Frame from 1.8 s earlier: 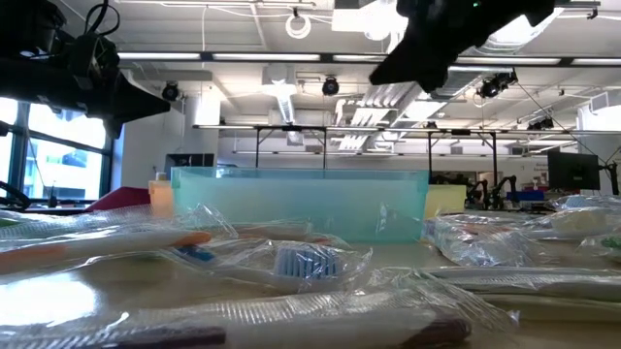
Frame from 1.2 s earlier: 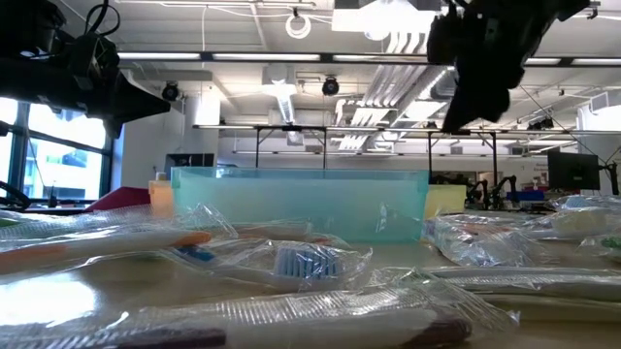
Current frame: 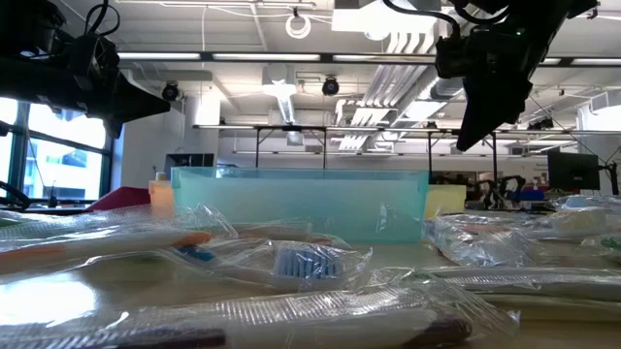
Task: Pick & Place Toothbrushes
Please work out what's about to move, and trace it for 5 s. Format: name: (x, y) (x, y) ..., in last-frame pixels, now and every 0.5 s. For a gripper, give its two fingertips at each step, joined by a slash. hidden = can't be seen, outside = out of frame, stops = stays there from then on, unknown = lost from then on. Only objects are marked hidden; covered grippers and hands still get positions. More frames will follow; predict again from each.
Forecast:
wrapped purple toothbrush: hidden hidden hidden hidden hidden hidden hidden (492, 193) (459, 124) (409, 81) (384, 97)
robot's right gripper: (460, 149)/(460, 149) (490, 159)/(490, 159) (489, 184)/(489, 184) (495, 193)/(495, 197) (490, 220)/(488, 221) (488, 234)/(487, 232) (487, 234)/(487, 233) (463, 202)/(463, 203) (421, 113)/(421, 114) (370, 52)/(371, 54) (361, 73)/(362, 74)

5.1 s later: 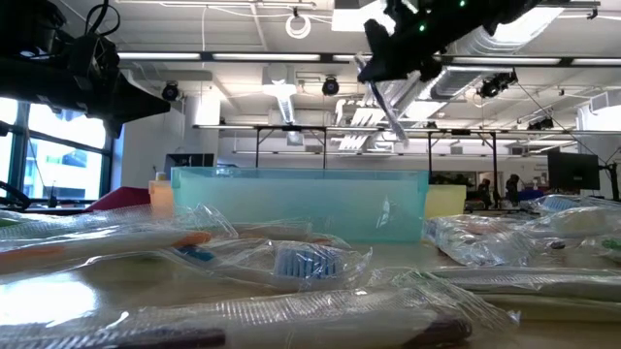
wrapped purple toothbrush: (382, 101) (384, 142) (388, 173) (392, 190) (392, 190) hidden hidden hidden hidden hidden hidden
robot's right gripper: (361, 81)/(362, 82) (368, 129)/(370, 129) (373, 166)/(374, 166) (383, 180)/(384, 181) (379, 179)/(386, 181) (375, 165)/(379, 166) (361, 145)/(361, 145) (350, 133)/(350, 133) (330, 106)/(330, 106) (332, 106)/(332, 106) (354, 92)/(354, 92)

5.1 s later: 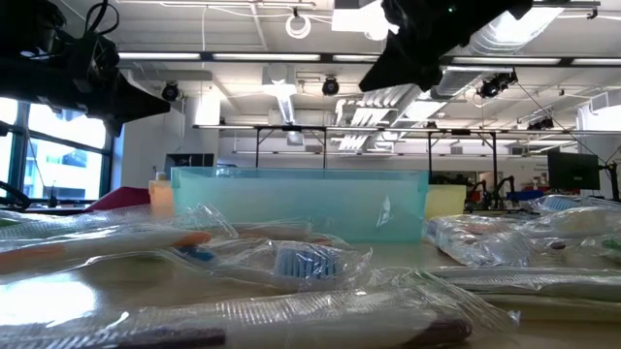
robot's right gripper: (363, 86)/(363, 86) (372, 91)/(373, 91) (374, 95)/(374, 95) (389, 98)/(389, 99) (418, 119)/(418, 119) (445, 133)/(445, 133) (513, 168)/(513, 168) (542, 177)/(542, 177) (579, 193)/(580, 193) outside outside

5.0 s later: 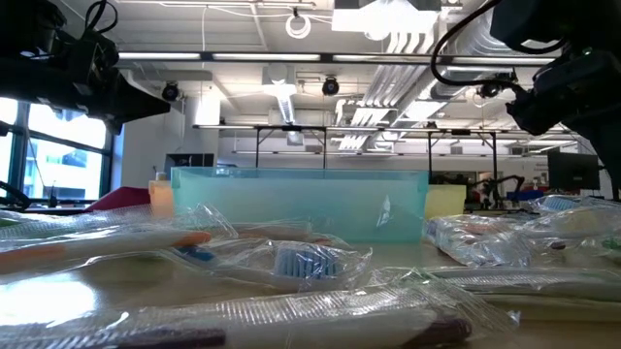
wrapped purple and white toothbrush: hidden hidden hidden hidden hidden hidden hidden hidden (594, 180) (493, 143) (379, 111)
robot's right gripper: outside outside outside outside outside outside outside outside (585, 192)/(586, 192) (445, 137)/(446, 138) (367, 100)/(367, 101)

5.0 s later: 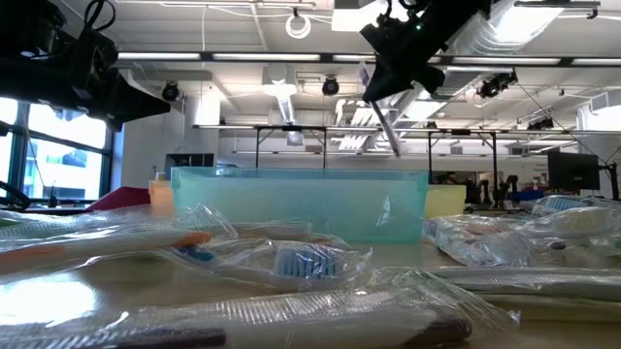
wrapped purple and white toothbrush: (379, 111) (375, 147) (379, 178) hidden hidden hidden hidden hidden hidden hidden hidden
robot's right gripper: (367, 100)/(367, 101) (367, 143)/(368, 143) (369, 183)/(370, 183) (372, 186)/(374, 187) (366, 179)/(378, 183) (368, 176)/(380, 176) (351, 156)/(361, 160) (342, 140)/(345, 143) (337, 136)/(337, 136) (333, 130)/(333, 130) (333, 130)/(334, 130)

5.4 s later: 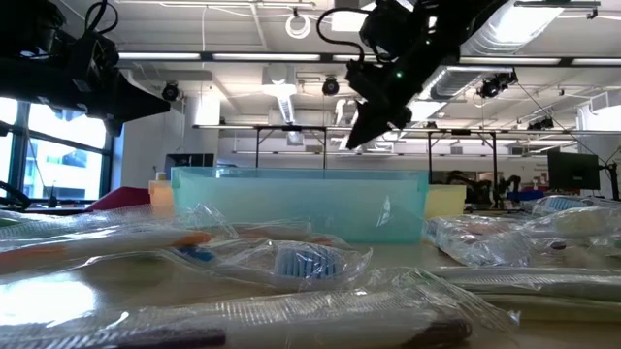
wrapped white toothbrush: (545, 227) (545, 227) (545, 227) (545, 227) (545, 227) (545, 227) (545, 227) (545, 227) (547, 229) (541, 244) (539, 244)
robot's right gripper: (350, 146)/(350, 146) (373, 109)/(373, 109) (409, 96)/(409, 96) (423, 71)/(423, 71) (430, 59)/(433, 71) (469, 105)/(474, 120) (490, 169)/(495, 178) (497, 206)/(501, 213) (503, 217)/(508, 222) (502, 227)/(508, 234) (492, 221)/(502, 231)

